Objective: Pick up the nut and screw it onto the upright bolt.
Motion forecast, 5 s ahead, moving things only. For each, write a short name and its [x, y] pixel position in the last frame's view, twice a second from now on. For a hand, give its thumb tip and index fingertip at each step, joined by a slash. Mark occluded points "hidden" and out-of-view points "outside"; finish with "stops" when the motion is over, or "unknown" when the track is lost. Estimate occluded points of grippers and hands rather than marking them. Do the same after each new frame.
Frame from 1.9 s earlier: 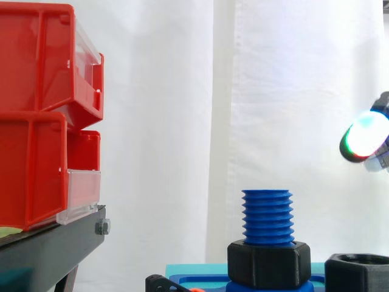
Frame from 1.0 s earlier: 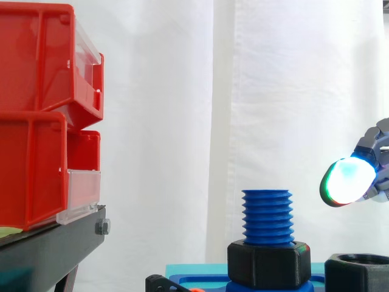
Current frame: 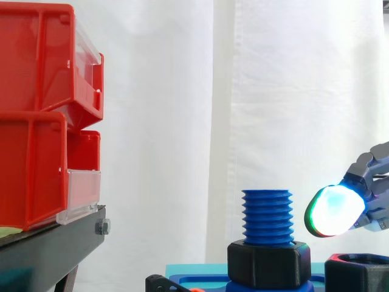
robot hand with glowing fingertips: [388, 225]/[322, 228] [388, 236]/[318, 239] [388, 245]/[324, 248] [388, 229]/[319, 230] [388, 229]/[322, 229] [388, 233]/[326, 233] [388, 246]/[327, 247] [388, 251]/[319, 254] [388, 251]/[315, 254] [388, 251]/[312, 254] [388, 253]/[312, 262]

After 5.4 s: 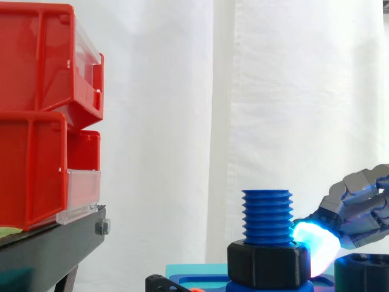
robot hand with glowing fingertips: [388, 255]/[312, 269] [388, 253]/[309, 269] [388, 253]/[312, 269] [388, 247]/[317, 263] [388, 234]/[326, 247] [388, 221]/[335, 232] [388, 210]/[337, 220] [388, 207]/[333, 216] [388, 202]/[336, 211] [388, 190]/[342, 197] [388, 207]/[350, 215]

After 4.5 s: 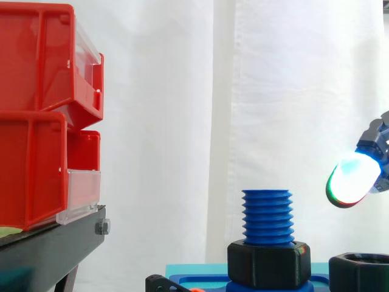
black hex nut: [370, 275] [370, 275] [370, 275] [370, 275] [372, 275] [375, 276] [379, 277] [381, 277] [384, 277] [387, 277] [377, 235]
robot hand with glowing fingertips: [388, 190]/[342, 197] [388, 207]/[350, 215] [388, 225]/[349, 232] [388, 235]/[345, 239] [388, 240]/[345, 244] [388, 247]/[349, 252] [388, 254]/[352, 259] [388, 257]/[356, 261] [388, 258]/[361, 261] [388, 260]/[366, 261] [387, 214]/[354, 225]

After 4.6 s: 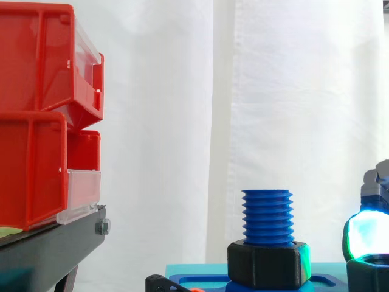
black hex nut: [387, 277] [375, 225] [363, 172] [335, 113] [292, 79] [274, 133] [263, 147] [263, 159] [262, 169] [264, 176] [265, 179]
robot hand with glowing fingertips: [388, 260]/[367, 262] [387, 203]/[351, 216] [384, 145]/[335, 170] [362, 83]/[307, 121] [321, 46]/[267, 89] [299, 105]/[252, 132] [287, 122]/[242, 145] [286, 133]/[241, 155] [287, 144]/[240, 163] [291, 151]/[241, 167] [292, 154]/[242, 170]

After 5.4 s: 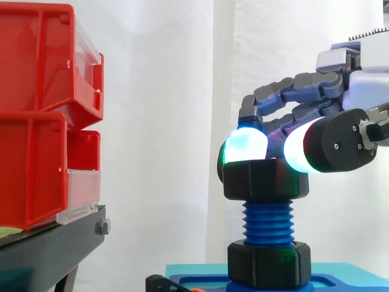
black hex nut: [266, 180] [265, 187] [264, 195] [264, 195] [265, 195] [265, 195] [265, 193] [265, 192] [266, 193] [268, 194] [268, 197]
robot hand with glowing fingertips: [291, 153]/[243, 173] [289, 161]/[243, 186] [287, 169]/[243, 198] [290, 174]/[238, 189] [291, 177]/[231, 191] [293, 178]/[218, 191] [286, 141]/[200, 180] [275, 77]/[197, 174] [280, 66]/[202, 190] [289, 79]/[215, 199] [305, 92]/[244, 205]

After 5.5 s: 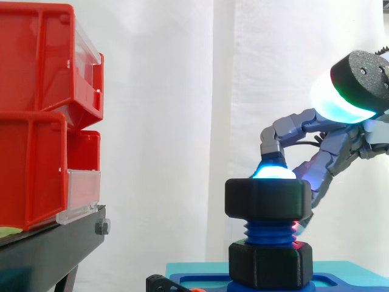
robot hand with glowing fingertips: [320, 105]/[272, 212] [332, 86]/[306, 193] [337, 54]/[311, 165] [308, 19]/[234, 141] [290, 14]/[193, 143] [294, 47]/[204, 170] [298, 69]/[211, 188] [300, 76]/[220, 194] [302, 88]/[236, 199] [310, 99]/[274, 205] [318, 97]/[316, 207]

